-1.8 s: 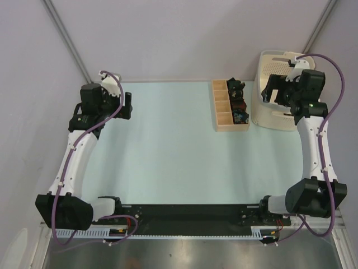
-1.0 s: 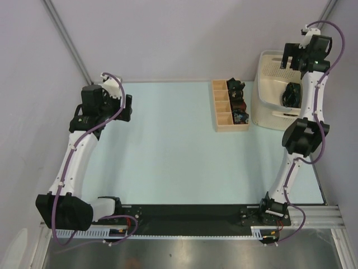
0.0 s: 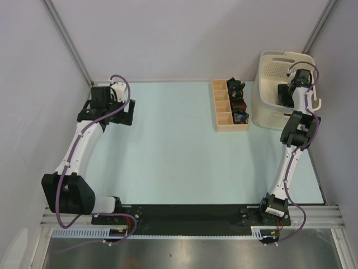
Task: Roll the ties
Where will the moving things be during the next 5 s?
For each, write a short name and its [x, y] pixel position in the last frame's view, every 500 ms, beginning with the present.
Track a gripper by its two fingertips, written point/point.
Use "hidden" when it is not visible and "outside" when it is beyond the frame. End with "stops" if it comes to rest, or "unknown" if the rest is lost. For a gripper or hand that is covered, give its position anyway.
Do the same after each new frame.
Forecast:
dark blue floral tie: [291, 95] [288, 83] [277, 63] [234, 63] [172, 120] [203, 115] [218, 134] [198, 156] stops
robot's left gripper: [112, 114]/[131, 118] [110, 110]/[129, 115] [111, 110]/[130, 115] [109, 105]/[130, 110] [109, 111]/[129, 116] [113, 113]/[132, 119] [109, 116]/[129, 119] [118, 123]/[134, 130] [137, 132]/[151, 138] [145, 140]/[148, 141] [115, 120]/[129, 118]
robot's right gripper: [282, 104]/[297, 104] [288, 100]/[288, 100] [303, 25]/[303, 25] [210, 27]/[210, 27] [189, 101]/[189, 101] [224, 89]/[224, 89] [168, 122]/[175, 109] [206, 148]/[216, 139] [212, 170]/[218, 161] [216, 166]/[219, 162] [219, 165]/[222, 160]

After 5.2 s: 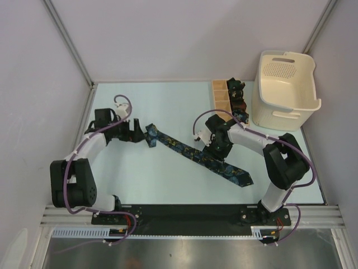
dark blue floral tie: [199, 156] [199, 156] [196, 155] [193, 154] [202, 154] [201, 155] [199, 156] [201, 156] [214, 156] stops
robot's left gripper: [131, 134]/[145, 137] [146, 146]/[157, 152] [149, 133]/[149, 133] [112, 120]/[123, 116] [147, 125]/[158, 135] [135, 121]/[145, 132] [116, 111]/[130, 121] [127, 117]/[140, 125] [129, 118]/[142, 126] [138, 122]/[148, 132] [137, 139]/[144, 149]
robot's right gripper: [219, 165]/[223, 157] [210, 168]/[215, 158] [211, 167]/[215, 159] [213, 167]/[215, 162] [227, 166]/[229, 160] [230, 169]/[233, 163] [236, 178]/[241, 165] [245, 190]/[248, 180] [264, 172]/[264, 166] [254, 157]/[256, 148] [243, 164]/[244, 157]

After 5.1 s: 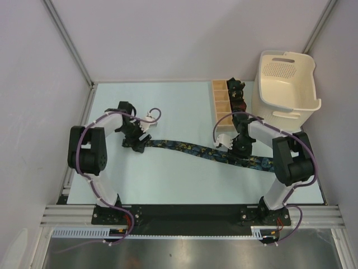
dark blue floral tie: [214, 155] [215, 157] [217, 159] [218, 160] [217, 163] [215, 166] stops
robot's left gripper: [137, 141]/[143, 152] [135, 153]/[139, 162] [139, 147]/[144, 160] [141, 150]/[144, 163] [138, 150]/[141, 164] [131, 151]/[134, 164] [130, 159]/[131, 168] [128, 159]/[130, 168] [130, 160]/[131, 165] [139, 158]/[140, 163] [134, 156]/[137, 170]
robot's right gripper: [244, 164]/[244, 157] [256, 168]/[255, 161] [231, 156]/[232, 150] [200, 158]/[202, 153] [198, 168]/[199, 163] [196, 169]/[197, 160] [191, 166]/[193, 158] [176, 153]/[178, 152] [166, 156]/[167, 155] [159, 156]/[161, 156] [158, 159]/[160, 159]

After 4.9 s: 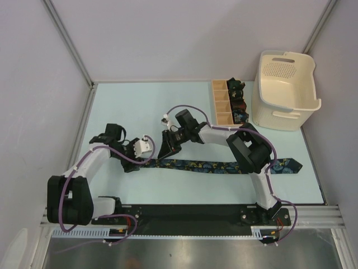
dark blue floral tie: [216, 168] [216, 168] [216, 168] [216, 168] [216, 168] [216, 169] [217, 172] [218, 172] [218, 172] [221, 172] [225, 172]
robot's left gripper: [136, 156]/[139, 169] [130, 157]/[132, 170] [132, 160]/[132, 167] [132, 162]/[132, 169] [131, 161]/[132, 169] [131, 161]/[132, 169] [132, 162]/[132, 168] [135, 161]/[136, 166] [134, 161]/[135, 167] [138, 160]/[138, 161] [152, 165]/[153, 166]
robot's right gripper: [158, 159]/[160, 159] [158, 163]/[160, 163] [164, 166]/[167, 166] [159, 156]/[162, 156] [165, 164]/[167, 164] [188, 159]/[191, 159] [198, 166]/[202, 165] [179, 156]/[183, 156] [169, 158]/[173, 159] [163, 159]/[168, 161] [167, 162]/[172, 165]

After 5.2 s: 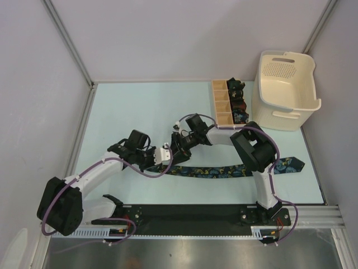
robot's left gripper: [155, 166]/[155, 166] [159, 167]/[159, 167] [160, 169]/[160, 169] [155, 162]/[159, 177] [150, 161]/[152, 178] [158, 163]/[157, 176] [159, 165]/[159, 172] [160, 167]/[160, 171] [159, 166]/[160, 171] [151, 161]/[151, 172] [155, 161]/[155, 167]
robot's right gripper: [166, 161]/[171, 165] [162, 163]/[167, 167] [163, 165]/[165, 166] [163, 164]/[163, 164] [167, 166]/[167, 166] [169, 169]/[169, 169] [167, 166]/[167, 166] [168, 165]/[173, 166] [165, 164]/[167, 165] [171, 167]/[171, 167] [171, 167]/[171, 167]

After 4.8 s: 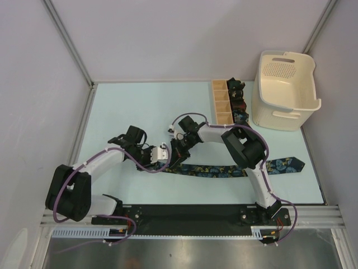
robot's left gripper: [152, 163]/[152, 169] [162, 162]/[161, 168] [167, 166]/[166, 171] [167, 166]/[166, 171] [167, 166]/[166, 171] [162, 157]/[162, 169] [163, 157]/[162, 171] [168, 163]/[168, 170] [167, 164]/[166, 172] [166, 159]/[167, 172] [167, 162]/[167, 167]

